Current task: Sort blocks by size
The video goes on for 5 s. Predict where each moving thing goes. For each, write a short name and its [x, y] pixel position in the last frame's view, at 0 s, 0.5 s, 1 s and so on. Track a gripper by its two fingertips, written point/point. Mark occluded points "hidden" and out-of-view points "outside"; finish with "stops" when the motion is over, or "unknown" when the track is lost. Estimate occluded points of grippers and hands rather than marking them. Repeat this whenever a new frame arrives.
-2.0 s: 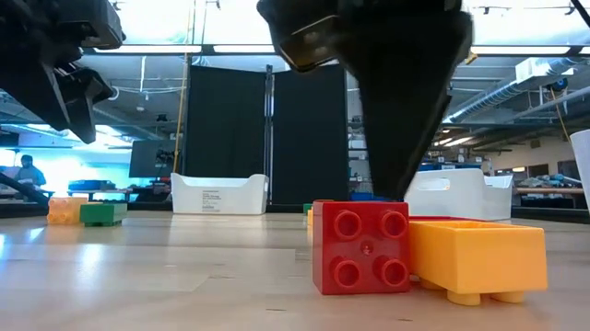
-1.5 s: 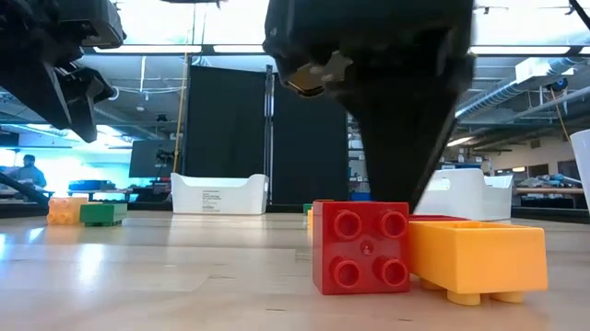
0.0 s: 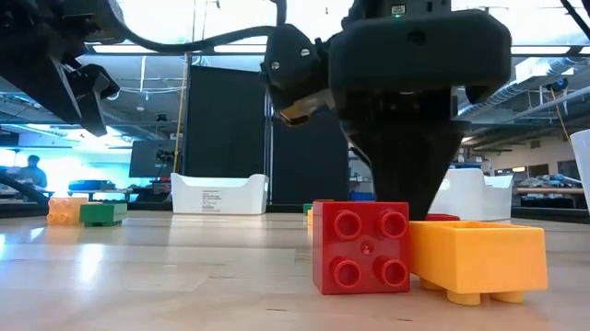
long red block: [410, 234] [410, 234] [378, 124] [406, 135] [433, 147] [443, 177] [442, 190] stops
robot's left gripper: [104, 136]/[78, 124] [105, 135]/[79, 123] [107, 133]/[81, 120] [110, 130]/[83, 116] [139, 96]/[120, 66] [164, 91]/[158, 68] [171, 81]/[166, 54] [173, 84]/[168, 52] [174, 83]/[168, 49] [136, 136]/[131, 122] [91, 160]/[70, 161]
robot's right gripper: [399, 257]/[394, 245] [395, 267]/[393, 258] [374, 141]/[381, 143] [376, 64]/[385, 68] [426, 143]/[436, 144] [442, 182]/[453, 182] [438, 181]/[452, 182] [433, 166]/[453, 168] [442, 141]/[465, 146] [439, 128]/[460, 136] [438, 127]/[459, 135]

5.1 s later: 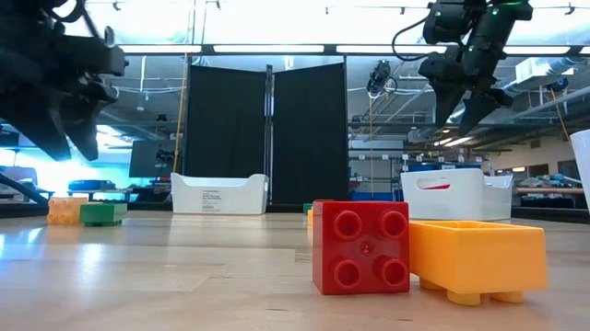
small yellow block: [66, 211] [66, 211] [67, 211] [68, 211] [79, 198] [110, 166] [163, 123] [233, 77] hidden hidden hidden
green block: [103, 214] [103, 214] [103, 214] [103, 214] [106, 214] [113, 215] stops
robot's left gripper: [95, 160]/[68, 164] [97, 163]/[78, 168] [95, 199]/[70, 210] [92, 224]/[73, 233] [88, 220]/[77, 225] [116, 185]/[108, 186] [178, 135]/[175, 131] [238, 88]/[239, 74] [399, 48]/[418, 30] outside outside
robot's right gripper: [438, 127]/[459, 135] [434, 125]/[455, 133] [430, 123]/[451, 132] [431, 123]/[450, 132] [429, 123]/[448, 131] [429, 123]/[448, 131] [429, 120]/[448, 131] [468, 117]/[462, 126] [486, 111]/[472, 122] [520, 108]/[495, 120] [531, 105]/[502, 117]

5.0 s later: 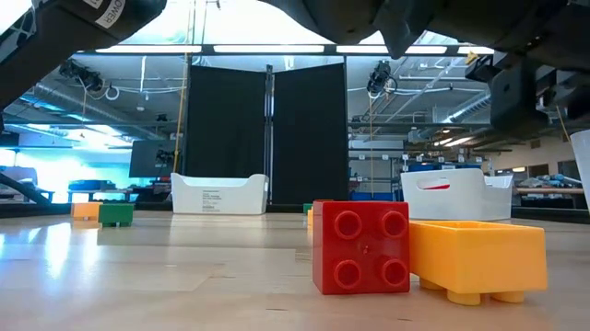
robot's left gripper: outside outside [581, 25]/outside [313, 29]/[340, 34] [217, 97]/[235, 103] [176, 149]/[170, 143] [175, 147]/[160, 150] [163, 147]/[143, 137] [158, 148]/[140, 133] [161, 149]/[144, 135] [168, 149]/[155, 137]
robot's right gripper: [531, 105]/[502, 117] [532, 104]/[503, 117] [524, 102]/[498, 115] [487, 87]/[472, 105] [406, 76]/[404, 95] [336, 106]/[347, 125] [300, 119]/[319, 128] [302, 132]/[323, 140] [309, 155]/[329, 162] [305, 182]/[323, 184] [300, 180]/[323, 183]

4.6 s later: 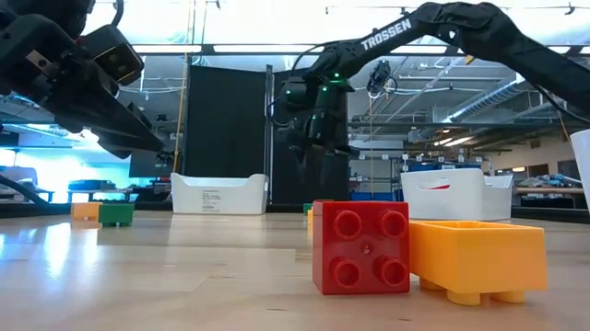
green block: [319, 211] [319, 211] [319, 211] [319, 211] [324, 204] [356, 191] [403, 177] [451, 164] hidden hidden hidden
robot's left gripper: [162, 149]/[146, 135] [168, 149]/[156, 137] [171, 148]/[161, 137] [172, 147]/[163, 136] [174, 144]/[165, 131] stops
robot's right gripper: [304, 181]/[322, 184] [300, 180]/[325, 182] [304, 198]/[331, 201] [307, 208]/[327, 211] [320, 209]/[331, 210] [325, 164]/[335, 166] [354, 115]/[363, 117] [436, 135]/[449, 135] [462, 187]/[480, 187] [467, 198]/[487, 197] [459, 198]/[482, 197]

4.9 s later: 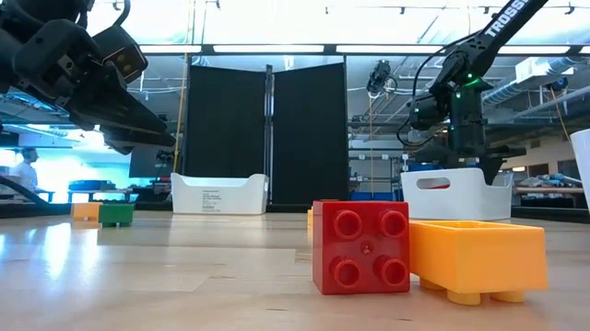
robot's left gripper: [174, 143]/[165, 131] [174, 144]/[165, 131] [174, 143]/[165, 131] [174, 143]/[165, 131] [178, 135]/[170, 121] [181, 108]/[175, 98] [205, 52]/[204, 31] [195, 83]/[206, 55] [196, 75]/[217, 25] [84, 106]/[132, 63] outside
robot's right gripper: [462, 198]/[483, 197] [455, 198]/[486, 197] [447, 176]/[479, 178] [441, 131]/[468, 139] [445, 102]/[456, 112] [456, 98]/[466, 109] [459, 95]/[468, 106] [472, 88]/[478, 100] stops

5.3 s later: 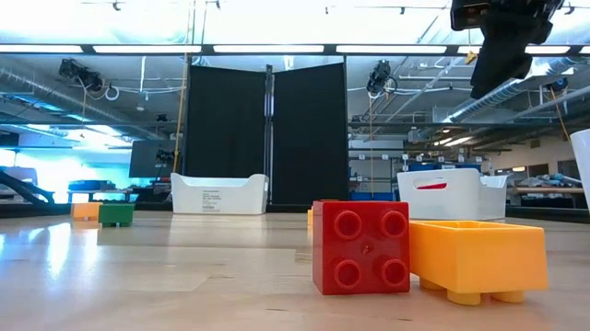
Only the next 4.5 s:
small red block: hidden hidden hidden hidden hidden hidden [158, 141] [228, 140] [214, 148] hidden
robot's left gripper: outside outside outside outside outside outside [192, 154]/[210, 149] [231, 143]/[239, 142] [210, 166]/[216, 165] [205, 195]/[211, 196]
robot's right gripper: [475, 87]/[475, 99] [479, 85]/[478, 97] [474, 82]/[473, 94] [474, 82]/[473, 94] [474, 82]/[473, 94] [474, 82]/[472, 94] [450, 78]/[451, 88] [438, 75]/[444, 86] [419, 69]/[430, 80] [416, 69]/[428, 80]

